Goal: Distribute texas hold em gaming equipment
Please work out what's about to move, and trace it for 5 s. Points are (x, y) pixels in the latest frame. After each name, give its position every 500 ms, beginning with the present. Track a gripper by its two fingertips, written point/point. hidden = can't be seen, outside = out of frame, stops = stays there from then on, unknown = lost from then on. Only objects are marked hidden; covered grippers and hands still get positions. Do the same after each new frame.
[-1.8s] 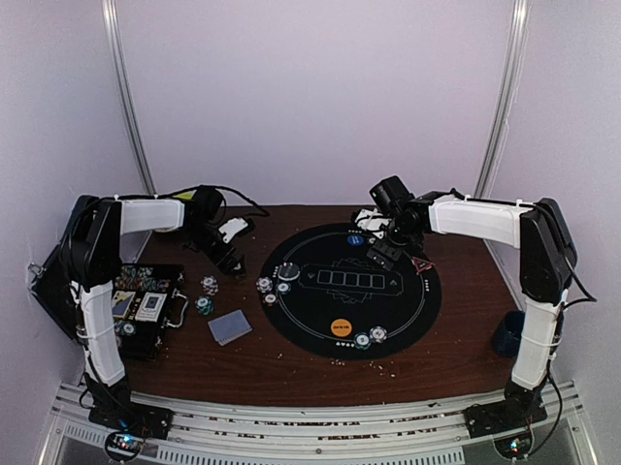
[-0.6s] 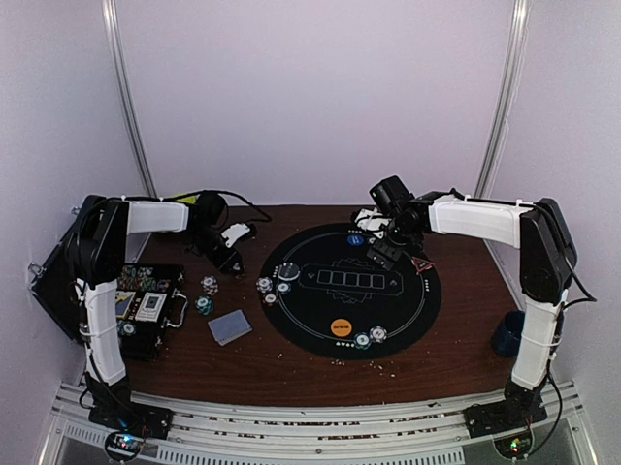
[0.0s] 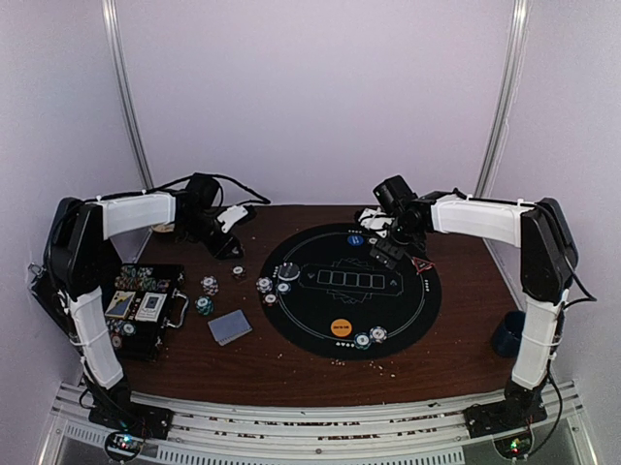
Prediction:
red and black poker chip stack: (236, 252) (305, 266) (360, 291) (389, 317) (396, 328) (397, 332) stops
left gripper: (232, 259)/(243, 255) (301, 274)/(310, 267) (356, 298)/(364, 291) (384, 324)/(393, 317) (392, 335)/(402, 328) (393, 339)/(403, 332) (394, 342)/(404, 335) (395, 332)/(407, 325) (392, 313)/(407, 305) (306, 283)/(324, 273) (210, 268)/(229, 256)
right gripper: (371, 255)/(392, 268) (420, 233)/(437, 248) (439, 226)/(453, 242) (438, 228)/(453, 244) (437, 228)/(452, 244) (435, 229)/(451, 245) (434, 229)/(450, 245) (434, 230)/(449, 246) (434, 232)/(448, 247) (433, 219)/(446, 236) (432, 203)/(444, 221)

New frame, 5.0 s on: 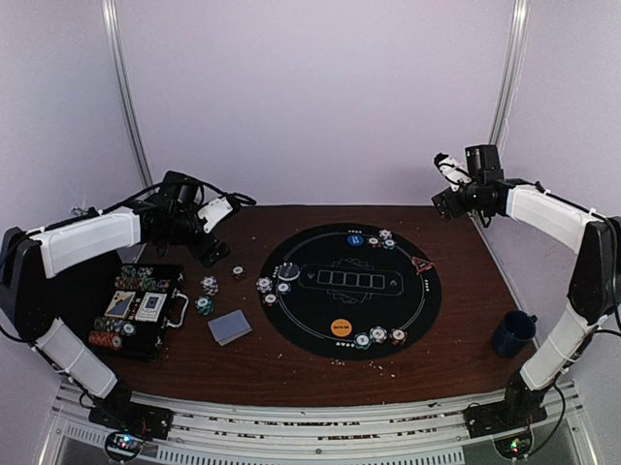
left gripper: (210, 266)/(229, 254) (210, 293)/(230, 283) (213, 318)/(234, 312) (216, 333)/(236, 330) (215, 339)/(234, 339) (215, 338)/(235, 338) (215, 336)/(236, 337) (217, 336)/(238, 338) stops
right gripper: (434, 201)/(445, 220) (408, 219)/(422, 234) (393, 231)/(408, 245) (393, 234)/(408, 249) (393, 235)/(408, 250) (392, 237)/(408, 251) (391, 238)/(407, 252) (387, 239)/(403, 254) (382, 241)/(399, 255) (371, 239)/(388, 254) (363, 244)/(381, 260)

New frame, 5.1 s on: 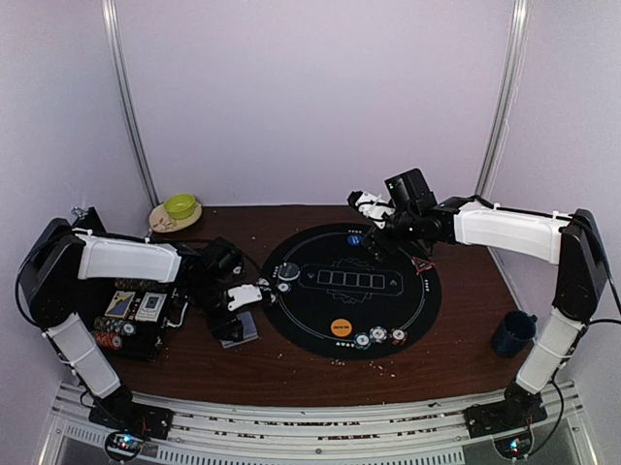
right gripper: (363, 244)/(380, 261) (363, 244)/(380, 261) (363, 244)/(380, 261) (361, 245)/(379, 261) (359, 245)/(377, 262) (357, 245)/(376, 262) (356, 245)/(374, 263) (355, 246)/(374, 264) (354, 247)/(373, 264) stops

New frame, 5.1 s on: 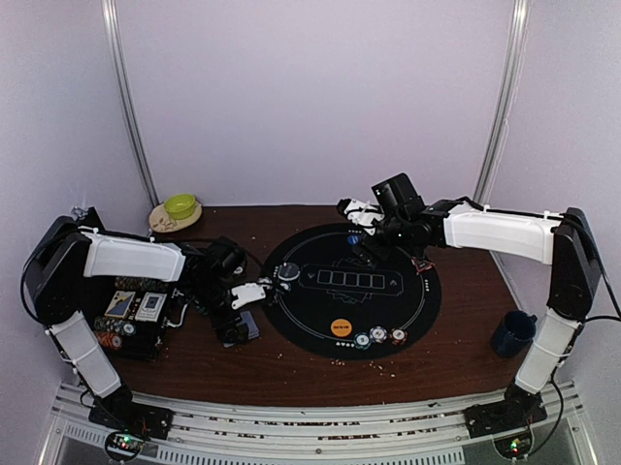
deck of blue-backed cards: (238, 327) (238, 327) (238, 326) (238, 326) (239, 326) (239, 326) (239, 326) (239, 326) (241, 321) (244, 311) (245, 304)
single blue-backed playing card: (238, 329) (238, 329) (238, 328) (238, 328) (239, 327) (239, 327) (239, 327) (239, 327) (241, 322) (244, 313) (245, 306)
left gripper: (223, 340)/(245, 342) (222, 338)/(244, 341) (221, 337)/(243, 340) (223, 336)/(244, 339) (226, 336)/(245, 339) (226, 336)/(245, 339) (226, 336)/(245, 339) (226, 336)/(245, 338) (228, 329)/(246, 331) (231, 320)/(247, 321) (232, 313)/(249, 314)
right gripper: (352, 251)/(372, 268) (352, 252)/(371, 269) (351, 253)/(371, 269) (352, 253)/(371, 270) (352, 254)/(372, 270) (351, 254)/(370, 271) (350, 255)/(370, 271) (350, 256)/(370, 271) (342, 263)/(361, 277) (328, 275)/(347, 287) (297, 273)/(309, 282)

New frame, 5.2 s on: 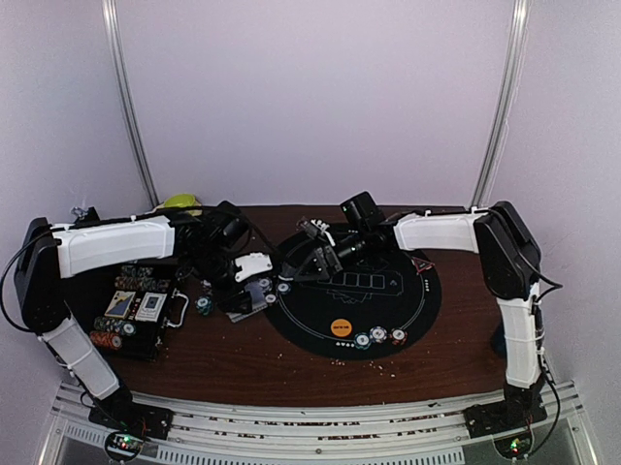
deck of blue-backed cards: (245, 301) (249, 301) (252, 299) (251, 298) (250, 297) (252, 298) (256, 299) (294, 260) (344, 210) (349, 211) (355, 213)
single blue-backed playing card: (245, 303) (249, 303) (252, 302) (251, 309) (250, 322) (251, 326) stops
left gripper: (233, 311)/(249, 311) (237, 310)/(253, 310) (239, 309)/(256, 309) (238, 308)/(255, 308) (236, 309)/(253, 309) (235, 312)/(253, 312) (223, 310)/(248, 305) (225, 301)/(250, 294) (241, 305)/(263, 299) (248, 314)/(269, 309) (255, 324)/(275, 319)
right gripper: (284, 272)/(294, 280) (274, 276)/(280, 284) (265, 281)/(270, 293) (257, 285)/(264, 296) (253, 289)/(259, 298) (254, 291)/(258, 297) (259, 290)/(263, 295) (299, 251)/(302, 256) (348, 203)/(350, 208) (354, 204)/(357, 209) (360, 206)/(363, 211)

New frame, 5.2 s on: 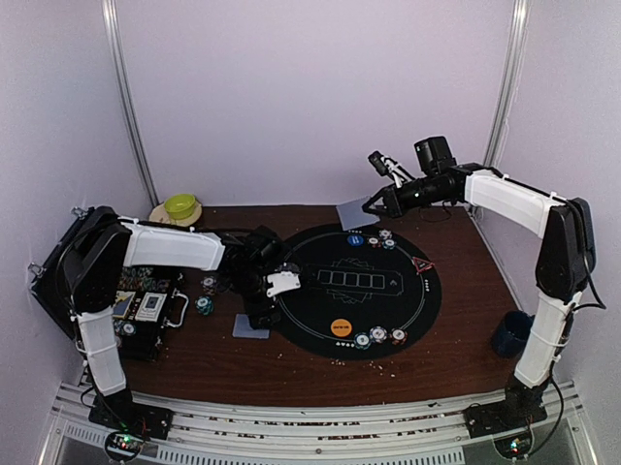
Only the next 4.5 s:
deck of blue-backed cards: (357, 213) (354, 218) (350, 224) (347, 226) (343, 228) (339, 220) (323, 219) (300, 250) (303, 257) (301, 260)
single blue-backed playing card: (251, 326) (242, 324) (233, 322) (224, 325) (205, 337) (195, 341) stops
left gripper: (257, 327)/(277, 323) (247, 322)/(265, 317) (237, 317)/(254, 311) (227, 318)/(244, 311) (210, 326)/(231, 317) (215, 290)/(242, 279) (260, 264)/(278, 254) (288, 274)/(296, 261) stops
right gripper: (362, 206)/(365, 211) (358, 212)/(361, 216) (354, 218)/(357, 222) (351, 219)/(354, 224) (347, 221)/(350, 226) (344, 213)/(347, 217) (329, 211)/(331, 216) (306, 242)/(309, 247) (308, 248)/(311, 253) (307, 251)/(310, 256)

